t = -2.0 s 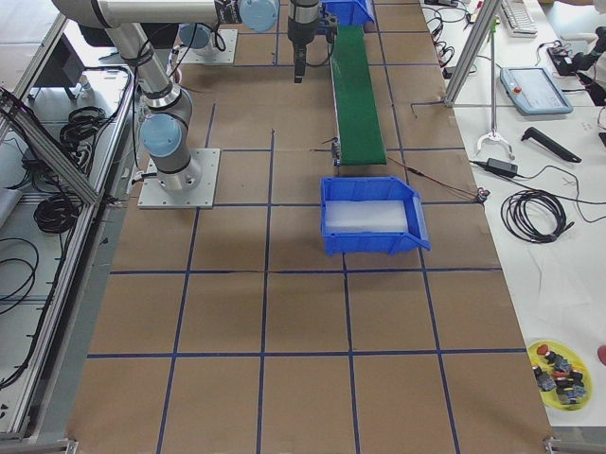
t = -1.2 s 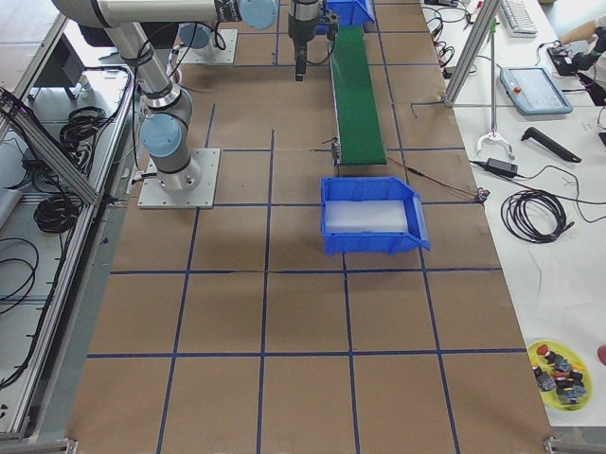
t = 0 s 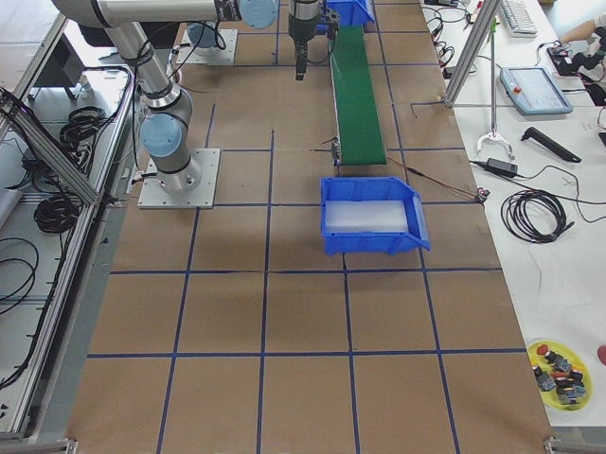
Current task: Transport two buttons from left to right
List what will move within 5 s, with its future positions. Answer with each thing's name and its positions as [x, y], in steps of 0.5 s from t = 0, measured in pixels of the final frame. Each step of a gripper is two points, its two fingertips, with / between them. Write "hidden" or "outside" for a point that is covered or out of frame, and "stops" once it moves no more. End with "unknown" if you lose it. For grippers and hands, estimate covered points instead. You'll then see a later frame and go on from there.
robot's left gripper: outside outside outside outside outside outside/[324, 8] [322, 6]/[323, 15] [319, 9]/[320, 17] [319, 10]/[320, 15] outside/[324, 4] outside

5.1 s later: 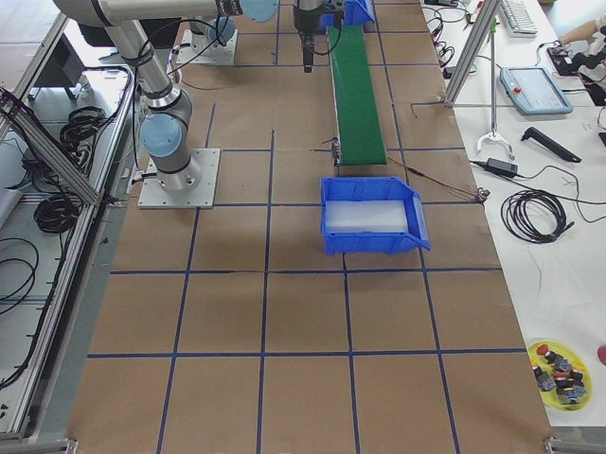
yellow-capped push button: hidden hidden hidden [348, 30] [348, 35] [348, 39] [349, 43] [350, 47] [350, 50] [350, 53] [351, 57]
robot's left gripper: outside outside [351, 8]/[351, 13] [349, 32]/[349, 37] [349, 31]/[350, 37] [354, 4]/[355, 15] outside outside outside outside outside

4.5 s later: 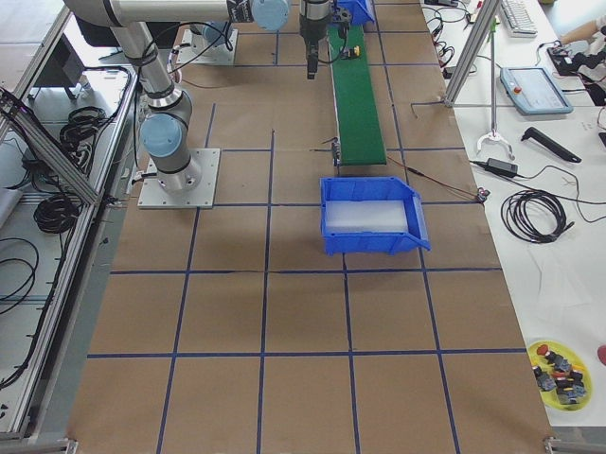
yellow-capped push button: [350, 53] [351, 57] [351, 61] [352, 64] [352, 67] [352, 70] [352, 74] [353, 78] [354, 82] [355, 86] [355, 90]
robot's left gripper: outside outside [337, 3]/[338, 12] [338, 6]/[340, 15] [340, 7]/[341, 13] [343, 0]/[344, 4] outside outside outside/[348, 4] [342, 14]/[343, 18] [345, 24]/[346, 29]
robot's right gripper: [310, 58]/[311, 78] [310, 58]/[311, 78] [311, 58]/[311, 78] [311, 58]/[311, 78] [311, 58]/[311, 78] [311, 58]/[312, 78] [311, 58]/[312, 78] [311, 58]/[312, 78] [311, 58]/[312, 78] [311, 60]/[311, 80] [325, 71]/[327, 90]

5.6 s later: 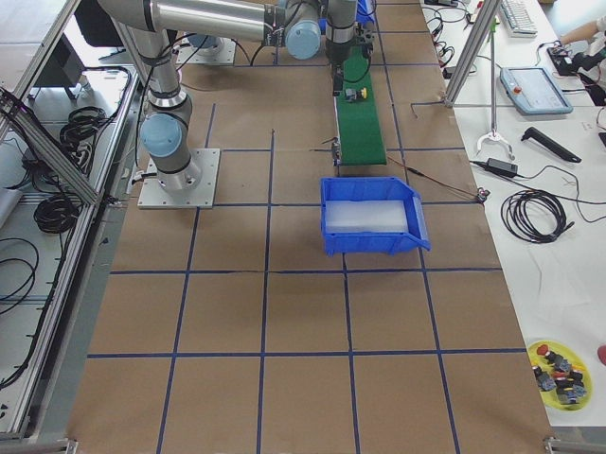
yellow-capped push button: [356, 95] [357, 98] [357, 102] [358, 106] [359, 110] [359, 115] [360, 119] [361, 123] [361, 125] [362, 127] [367, 149]
robot's left gripper: [347, 28]/[348, 33] [347, 23]/[348, 33] [346, 9]/[348, 19] outside/[336, 3] outside stops
robot's right gripper: [334, 76]/[335, 95] [338, 80]/[340, 99] [345, 83]/[347, 103] [354, 91]/[356, 111] [362, 91]/[364, 112] [361, 99]/[361, 119] [359, 109]/[360, 129] [358, 115]/[359, 133] [358, 125]/[359, 138] [362, 127]/[362, 135] [364, 143]/[365, 152]

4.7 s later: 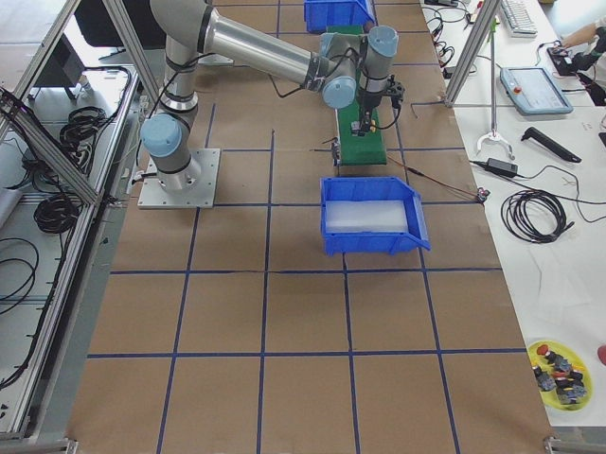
yellow-capped push button: [363, 128] [368, 160] [374, 192] [366, 206] [358, 214] [355, 216] stops
red-capped push button: hidden hidden [353, 68] [354, 71] [354, 75] [355, 80] [356, 84] [357, 87] hidden hidden hidden
robot's right gripper: [361, 127]/[361, 136] [366, 159]/[367, 169] [374, 192]/[375, 203] [365, 207]/[365, 217] [355, 214]/[355, 224] [349, 216]/[350, 227] [347, 217]/[347, 228] [351, 212]/[352, 228] [358, 203]/[359, 221] [364, 149]/[368, 172] [353, 97]/[353, 120]

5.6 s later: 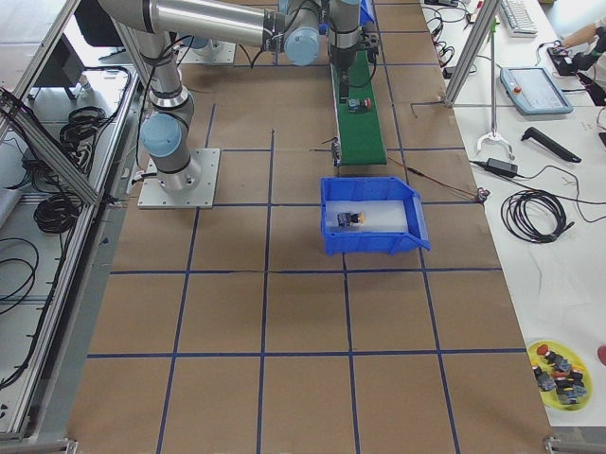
red-capped push button: [359, 105] [360, 109] [361, 113] [362, 117] [363, 122] [363, 125] [364, 129] [365, 133] [367, 136] [376, 159] [384, 182]
robot's right gripper: [342, 84]/[344, 103] [350, 93]/[352, 111] [356, 105]/[358, 123] [359, 109]/[361, 127] [365, 112]/[366, 130] [365, 112]/[365, 131] [362, 119]/[362, 137] [361, 133]/[362, 141] [367, 127]/[369, 135] [381, 145]/[383, 155] [385, 185]/[386, 196]

